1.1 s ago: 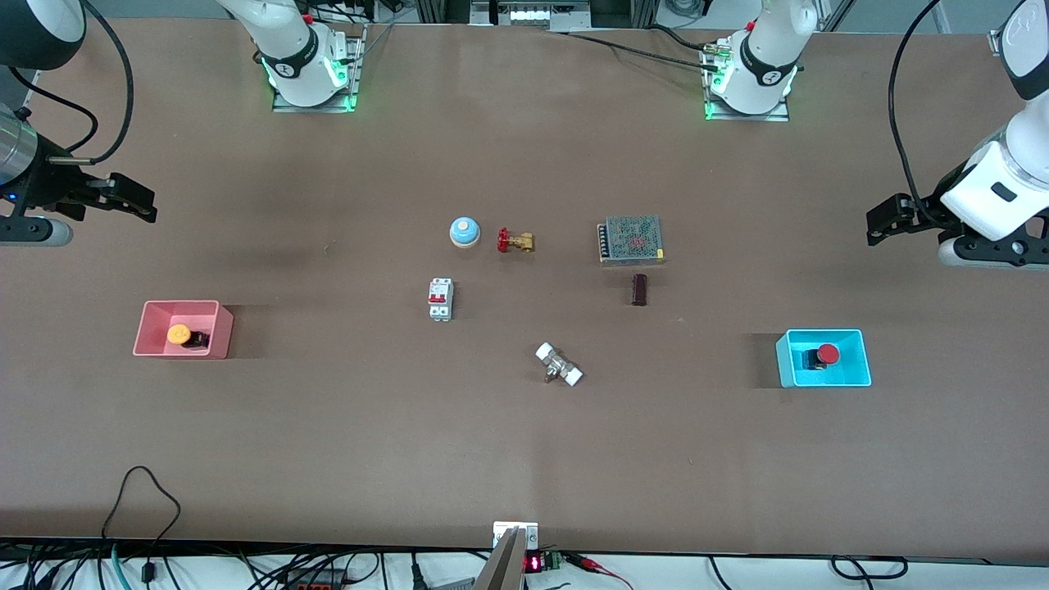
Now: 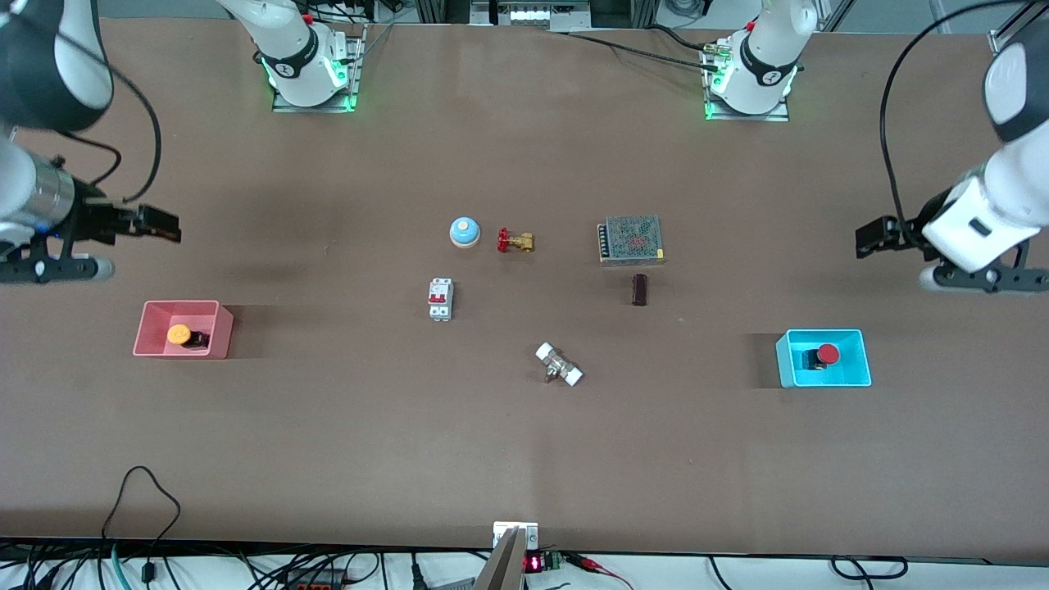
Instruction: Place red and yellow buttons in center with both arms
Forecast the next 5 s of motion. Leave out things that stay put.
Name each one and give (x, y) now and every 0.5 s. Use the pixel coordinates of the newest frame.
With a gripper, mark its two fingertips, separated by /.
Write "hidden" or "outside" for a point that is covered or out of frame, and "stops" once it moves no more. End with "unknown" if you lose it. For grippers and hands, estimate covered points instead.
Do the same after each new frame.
yellow push button: (187, 336) (187, 336) (187, 336) (187, 336) (187, 336) (187, 336) (187, 336) (187, 336) (207, 332) (258, 324) (309, 315)
red push button: (823, 356) (823, 356) (823, 356) (823, 356) (823, 356) hidden hidden hidden hidden hidden (649, 349)
robot's left gripper: (860, 253)/(922, 256) (847, 305)/(902, 307) (821, 360)/(868, 360) (798, 366)/(840, 366) (813, 367)/(830, 367) (835, 365)/(854, 366) (726, 352)/(745, 351) (645, 359)/(662, 357) (634, 360)/(663, 356) (628, 361)/(672, 356) (702, 342)/(758, 345)
robot's right gripper: (115, 239)/(175, 237) (107, 295)/(163, 295) (128, 321)/(178, 323) (142, 326)/(189, 328) (150, 332)/(197, 333) (155, 334)/(201, 335) (166, 335)/(200, 336) (176, 336)/(196, 337) (162, 322)/(183, 322) (210, 290)/(232, 290) (310, 307)/(330, 306)

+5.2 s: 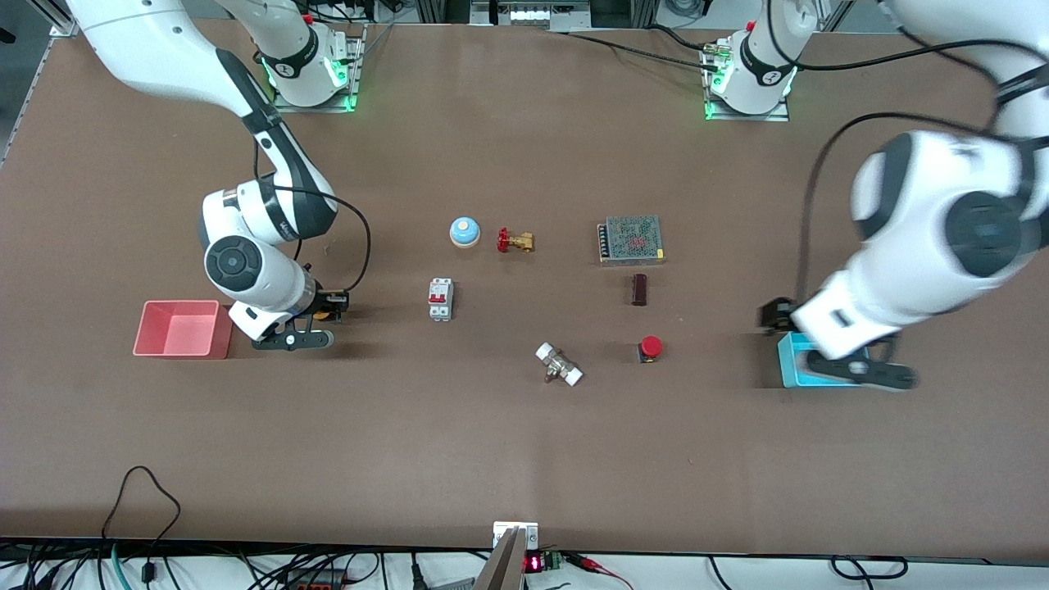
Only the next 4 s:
robot's left gripper: (769, 331)/(829, 342) (871, 313)/(940, 318) (857, 227)/(924, 232) stops
robot's right gripper: (315, 311)/(334, 310) (318, 313)/(337, 312) (299, 320)/(337, 319) (221, 309)/(269, 317) (95, 234)/(155, 244) (85, 198)/(149, 204) stops

